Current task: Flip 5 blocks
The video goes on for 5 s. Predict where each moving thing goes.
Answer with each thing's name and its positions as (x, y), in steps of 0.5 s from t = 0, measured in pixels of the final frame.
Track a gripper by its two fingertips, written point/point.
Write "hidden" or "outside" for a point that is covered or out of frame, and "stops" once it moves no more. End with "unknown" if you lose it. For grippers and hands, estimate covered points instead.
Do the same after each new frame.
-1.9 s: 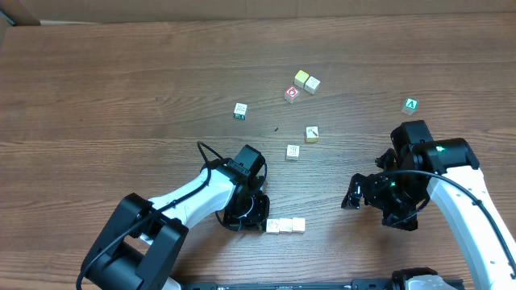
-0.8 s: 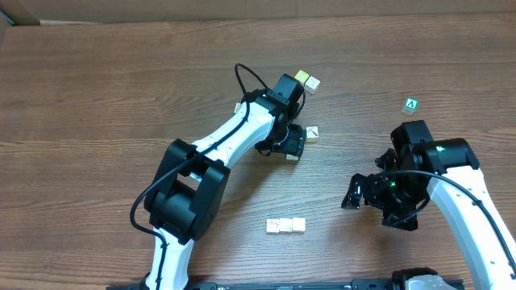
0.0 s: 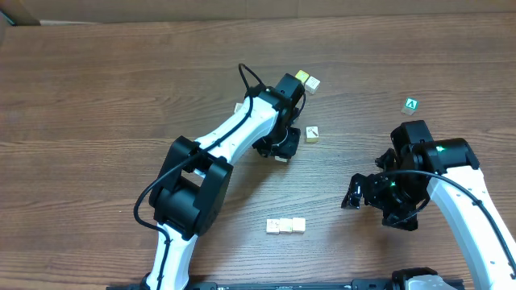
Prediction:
pale wooden block with line drawing: (282, 155) hidden hidden hidden hidden hidden (256, 226) (256, 226) hidden hidden (268, 220)
robot's left gripper: (281, 155)/(286, 156) (257, 146)/(263, 147) (246, 219)/(252, 220) (252, 231)/(257, 231) (250, 228)/(260, 228) (250, 224)/(262, 224) (250, 211)/(268, 211) (239, 227)/(239, 227) (248, 227)/(248, 227) (255, 224)/(255, 224) (247, 200)/(260, 201)

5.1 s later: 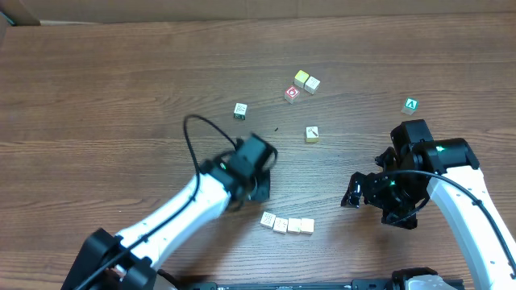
yellow-sided block with hammer drawing: (312, 135) (312, 135) (312, 135) (312, 135) (312, 135) hidden hidden (295, 133) hidden hidden hidden
robot's left gripper: (247, 184)/(262, 184) (266, 137)/(287, 139) (295, 129)/(316, 132) (309, 133)/(326, 136) (309, 133)/(320, 135) (307, 134)/(319, 136) (311, 134)/(316, 135) (291, 134)/(295, 134) (262, 144)/(266, 145) (236, 198)/(240, 199) (244, 214)/(247, 214)

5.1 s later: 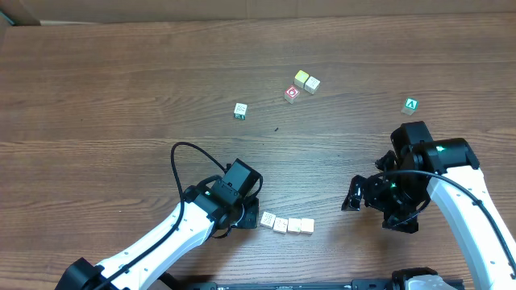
robot's left gripper: (244, 214)/(248, 214) (250, 215)/(253, 215) (248, 215)/(257, 216) (247, 213)/(259, 215) (248, 202)/(249, 203) (237, 203)/(238, 203) (240, 211)/(240, 211) (245, 213)/(246, 213) (246, 215)/(246, 215) (245, 209)/(245, 209) (251, 205)/(251, 205)
robot's right gripper: (343, 209)/(381, 225) (343, 209)/(381, 225) (343, 210)/(381, 225) (343, 210)/(381, 225) (343, 209)/(381, 225) (353, 222)/(367, 228) (355, 236)/(355, 236) (341, 241)/(341, 241) (329, 237)/(329, 237) stops

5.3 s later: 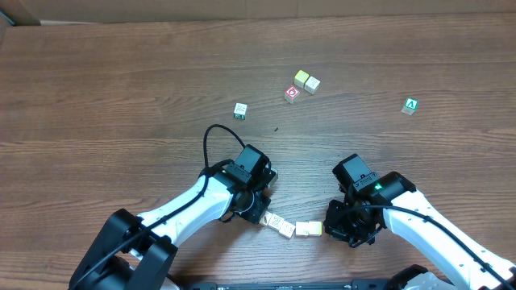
robot's left gripper: (257, 209)/(257, 209) (254, 209)/(255, 209) (251, 210)/(252, 210) (244, 212)/(244, 212) (252, 227)/(253, 227) (275, 254)/(276, 254) (268, 231)/(268, 231) (261, 213)/(261, 213) stops
robot's right gripper: (331, 236)/(331, 236) (335, 238)/(335, 238) (320, 211)/(321, 211) (317, 211)/(317, 211) (328, 192)/(328, 192) (339, 187)/(339, 187) (323, 195)/(323, 195) (305, 214)/(305, 214) (305, 218)/(305, 218) (307, 220)/(307, 220) (304, 223)/(305, 223)

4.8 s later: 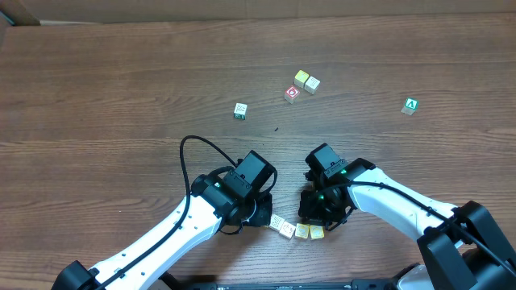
robot's right gripper: (305, 223)/(305, 223) (306, 225)/(306, 225) (305, 227)/(305, 227) (305, 229)/(305, 229) (317, 206)/(317, 206) (335, 213)/(335, 213) (320, 215)/(320, 215) (314, 224)/(314, 224) (317, 227)/(317, 227) (319, 230)/(319, 230) (314, 234)/(314, 234)

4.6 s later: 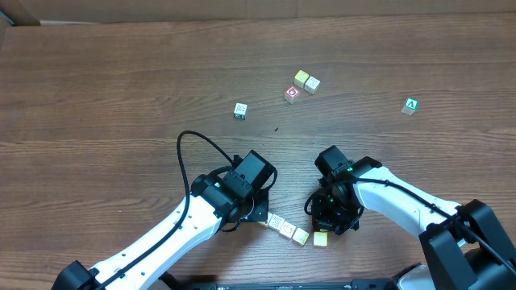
robot's right gripper: (319, 230)/(319, 230) (312, 232)/(312, 232) (335, 220)/(335, 220) (336, 249)/(336, 249) (324, 245)/(324, 245) (320, 247)/(320, 247) (320, 245)/(320, 245) (329, 244)/(329, 244) (318, 220)/(318, 220) (317, 220)/(317, 220) (326, 243)/(326, 243)

